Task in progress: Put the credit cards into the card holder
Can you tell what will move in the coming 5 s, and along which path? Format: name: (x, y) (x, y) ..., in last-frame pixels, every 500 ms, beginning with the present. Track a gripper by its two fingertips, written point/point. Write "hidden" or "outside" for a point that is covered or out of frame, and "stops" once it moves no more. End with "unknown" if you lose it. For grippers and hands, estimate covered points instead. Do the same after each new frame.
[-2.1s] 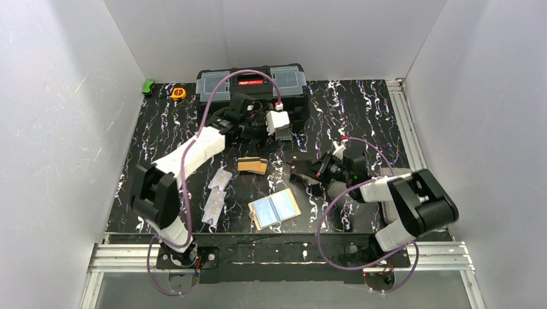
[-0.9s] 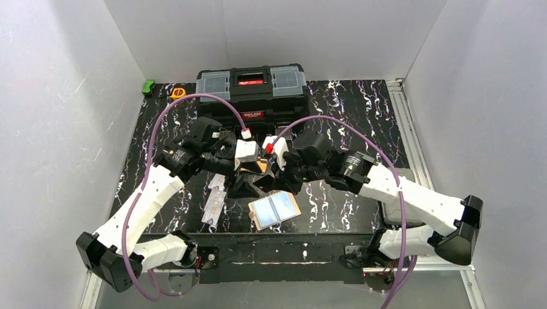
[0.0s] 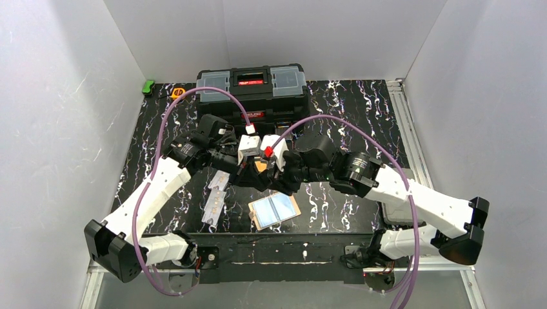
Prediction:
black credit card: (265, 178) (269, 162) (269, 154) (269, 149) (274, 149) (281, 175) (280, 195) (280, 202) stops
left gripper: (267, 183)/(263, 190) (267, 167)/(265, 172) (269, 162)/(267, 167) (270, 160)/(268, 164) (260, 166)/(260, 183) (252, 188)/(249, 211) (254, 199)/(248, 217) (256, 204)/(249, 217) (256, 208)/(250, 218) stops
right gripper: (268, 178)/(273, 187) (293, 158)/(284, 176) (284, 151)/(277, 164) (272, 148)/(271, 155) (275, 147)/(275, 151) (282, 166)/(283, 171) (283, 184)/(285, 188) (283, 191)/(286, 195) stops

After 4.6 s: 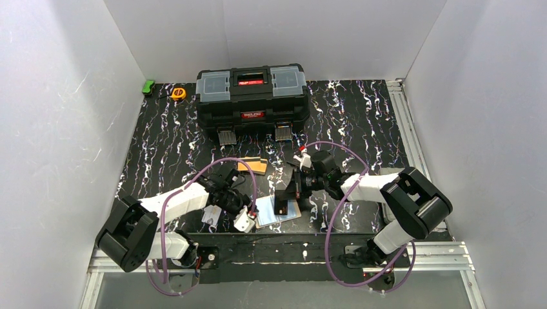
black credit card: (281, 202) (282, 203) (282, 204) (281, 207) (281, 211) (279, 212) (279, 212) (279, 213) (279, 213) (281, 212) (284, 212)
right gripper: (285, 192)/(287, 195) (285, 193)/(288, 196) (285, 193)/(288, 197) (284, 197)/(287, 201) (283, 202)/(286, 204) (281, 203)/(284, 205) (279, 203)/(283, 205) (280, 204)/(283, 206) (279, 204)/(283, 207) (274, 208)/(284, 208) (273, 212)/(288, 210)

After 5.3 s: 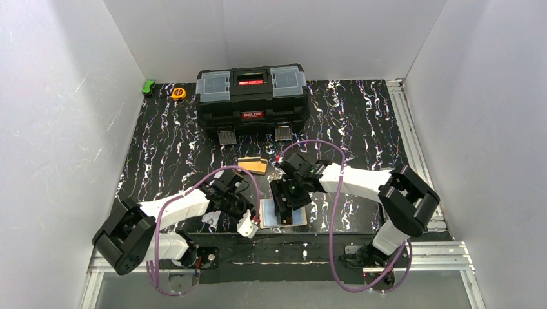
black credit card: (285, 212) (285, 212) (284, 212) (279, 212) (276, 213) (275, 213) (275, 213) (275, 213) (272, 213) stops
right gripper: (277, 214)/(291, 210) (278, 214)/(291, 210) (276, 214)/(289, 210) (271, 214)/(285, 210) (267, 214)/(281, 211) (269, 215)/(283, 212) (271, 215)/(285, 212) (269, 216)/(284, 213) (266, 216)/(281, 214) (267, 210)/(283, 207) (278, 202)/(294, 202)

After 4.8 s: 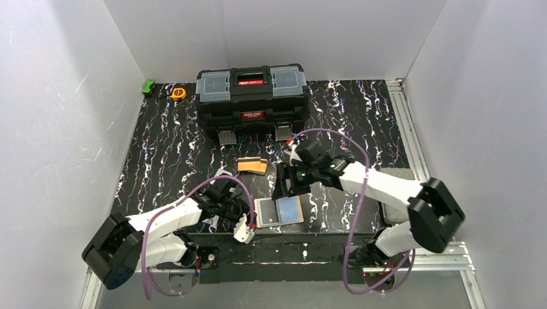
left gripper: (254, 216)/(250, 223) (254, 213)/(249, 221) (262, 207)/(255, 210) (272, 205)/(264, 204) (277, 207)/(270, 205) (278, 206)/(270, 204) (275, 202)/(268, 201) (264, 206)/(256, 208) (264, 210)/(257, 215) stops
right gripper: (273, 199)/(290, 195) (288, 207)/(302, 214) (298, 201)/(311, 210) (302, 198)/(316, 205) (303, 198)/(316, 204) (300, 198)/(312, 204) (295, 197)/(307, 205) (290, 199)/(303, 207) (287, 200)/(300, 207) (283, 201)/(296, 206) (278, 201)/(291, 206)

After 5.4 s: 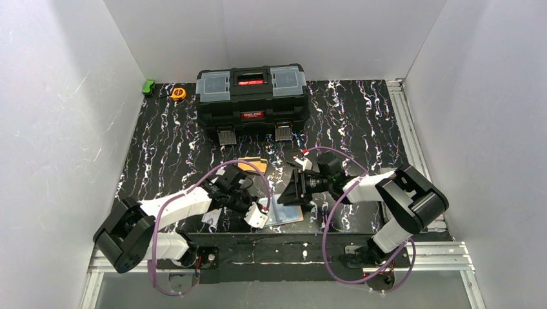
left gripper: (262, 213)/(255, 219) (254, 184)/(246, 191) (247, 159)/(238, 167) (244, 155)/(237, 166) (240, 151)/(236, 165) (238, 148)/(236, 165) (239, 149)/(237, 164) (241, 153)/(238, 166) (244, 159)/(238, 170) stops
right gripper: (277, 201)/(291, 206) (277, 177)/(288, 180) (276, 155)/(285, 158) (272, 152)/(278, 160) (268, 148)/(270, 161) (265, 146)/(264, 162) stops

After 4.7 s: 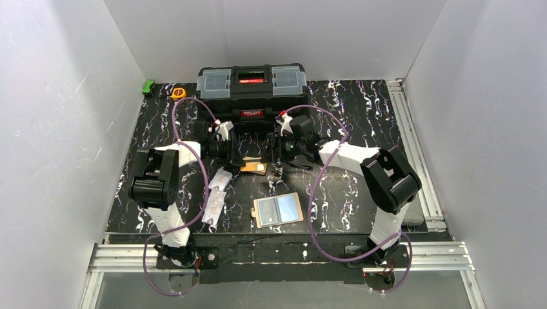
gold credit card: (252, 166) (251, 166) (252, 175) (251, 185) stops
left gripper: (244, 162)/(238, 172) (242, 162)/(240, 168) (244, 159)/(242, 164) (250, 165)/(247, 169) (244, 176)/(238, 179) (246, 166)/(237, 170) (251, 161)/(238, 168) (252, 160)/(238, 168) (252, 159)/(238, 167) (255, 158)/(240, 165) (258, 159)/(242, 168)
right gripper: (267, 146)/(265, 162) (267, 147)/(264, 162) (272, 150)/(273, 161) (272, 159)/(279, 165) (267, 174)/(281, 178) (264, 166)/(277, 174) stops

